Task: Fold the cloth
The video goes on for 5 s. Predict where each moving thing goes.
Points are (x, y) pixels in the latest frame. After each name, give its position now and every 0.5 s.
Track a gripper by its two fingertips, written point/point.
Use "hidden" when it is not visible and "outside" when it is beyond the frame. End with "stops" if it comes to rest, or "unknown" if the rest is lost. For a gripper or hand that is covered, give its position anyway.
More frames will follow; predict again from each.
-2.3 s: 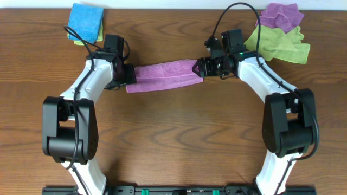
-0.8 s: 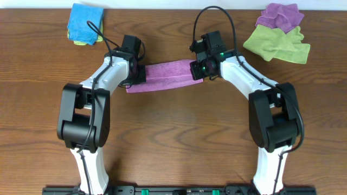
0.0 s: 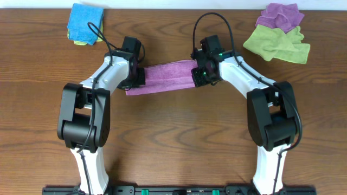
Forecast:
purple cloth with white tag: (162, 78) (161, 80) (161, 82) (160, 83) (160, 83) (162, 83) (165, 82) (168, 82) (169, 82) (167, 84) (166, 85)
left gripper: (142, 83)/(142, 71) (141, 84)/(141, 72) (141, 85)/(141, 73) (140, 86)/(140, 74) (140, 86)/(140, 74) (141, 86)/(141, 74) (143, 87)/(143, 75) (145, 87)/(145, 76) (140, 91)/(139, 75) (127, 96)/(124, 72) (115, 102)/(109, 70)
right gripper: (194, 72)/(197, 83) (196, 72)/(198, 82) (198, 72)/(200, 80) (206, 72)/(208, 75) (197, 78)/(199, 81) (195, 77)/(197, 80) (197, 74)/(198, 77) (199, 71)/(200, 74) (195, 72)/(197, 75) (185, 76)/(188, 79) (176, 80)/(179, 83)

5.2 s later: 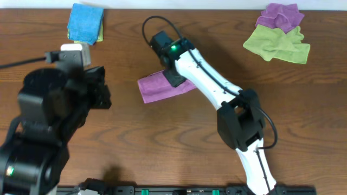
purple cloth with white tag: (165, 86) (156, 88) (150, 90) (146, 92) (142, 94) (140, 95) (137, 93) (138, 92) stops
left gripper: (110, 104)/(104, 69) (103, 121)/(98, 82) (101, 128)/(97, 86) (102, 128)/(99, 85) (103, 127)/(101, 83) (105, 128)/(107, 83) (106, 128)/(110, 83) (106, 131)/(111, 85) (103, 133)/(107, 86) (112, 130)/(112, 98) (121, 128)/(116, 108)
right gripper: (172, 81)/(176, 84) (162, 82)/(165, 86) (154, 85)/(157, 88) (147, 89)/(150, 92) (140, 93)/(144, 96) (135, 96)/(139, 99) (128, 96)/(132, 100) (115, 100)/(125, 109) (135, 84)/(145, 94) (150, 71)/(160, 83) (160, 61)/(170, 73)

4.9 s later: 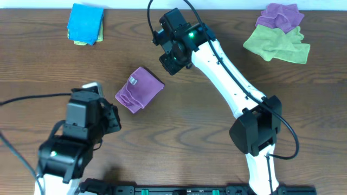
purple cloth with white tag: (139, 90) (139, 90) (139, 90) (142, 90) (156, 87) (171, 85) (173, 85) stops
left gripper: (119, 128)/(116, 107) (127, 127)/(117, 109) (130, 126)/(123, 111) (132, 125)/(125, 110) (134, 119)/(127, 105) (136, 114)/(130, 101) (142, 109)/(136, 96) (148, 105)/(143, 92) (155, 101)/(150, 88) (161, 99)/(157, 88) (164, 98)/(160, 88)
right gripper: (162, 61)/(172, 73) (151, 65)/(160, 76) (136, 76)/(146, 85) (137, 83)/(146, 91) (150, 84)/(158, 89) (164, 84)/(171, 87) (172, 75)/(178, 81) (179, 62)/(185, 73) (192, 53)/(195, 66) (197, 57)/(200, 71) (196, 63)/(200, 76)

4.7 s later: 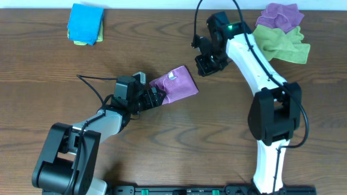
purple cloth with white tag: (173, 85) (173, 85) (173, 85) (173, 85) (171, 86) (169, 90) (153, 75) (113, 38) (80, 8) (79, 8) (84, 14)
left gripper: (164, 99)/(159, 88) (164, 98)/(160, 88) (164, 97)/(160, 87) (166, 93)/(163, 84) (165, 92)/(163, 84) (161, 94)/(159, 90) (147, 79)/(145, 76) (109, 42)/(106, 40) (78, 12)/(75, 11) (76, 9)/(73, 9) (81, 14)/(77, 13)
right gripper: (197, 62)/(201, 75) (195, 63)/(200, 76) (193, 68)/(197, 81) (186, 71)/(191, 83) (183, 74)/(189, 86) (178, 76)/(184, 88) (189, 73)/(193, 87) (192, 69)/(196, 82) stops

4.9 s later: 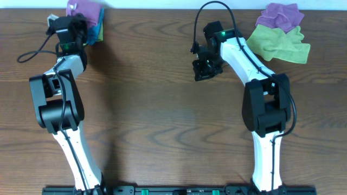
left gripper: (81, 15)/(77, 14) (84, 13)/(78, 9) (80, 21)/(74, 8) (80, 36)/(76, 13) (78, 45)/(77, 17) (74, 51)/(77, 22) (79, 68)/(81, 39) (87, 90)/(87, 65) (96, 113)/(94, 90) (98, 118)/(95, 97) (99, 119)/(95, 98)
right gripper: (194, 67)/(197, 80) (195, 68)/(197, 82) (195, 69)/(198, 83) (195, 69)/(198, 84) (192, 69)/(194, 84) (188, 68)/(189, 84) (195, 71)/(198, 87) (209, 75)/(215, 93) (223, 80)/(232, 98) (228, 84)/(238, 103) (231, 88)/(241, 108)

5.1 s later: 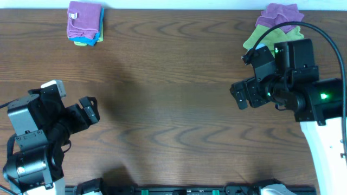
left gripper: (99, 120)/(95, 99) (105, 128)/(102, 105) (112, 136)/(108, 112) (114, 139)/(110, 114) stops
right gripper: (232, 89)/(241, 109) (232, 89)/(241, 109) (232, 89)/(241, 109) (232, 89)/(241, 109) (232, 89)/(241, 109) (232, 89)/(241, 109) (236, 88)/(245, 110) (251, 89)/(255, 117) (244, 112)/(247, 138) (239, 127)/(241, 152) (238, 131)/(240, 156)

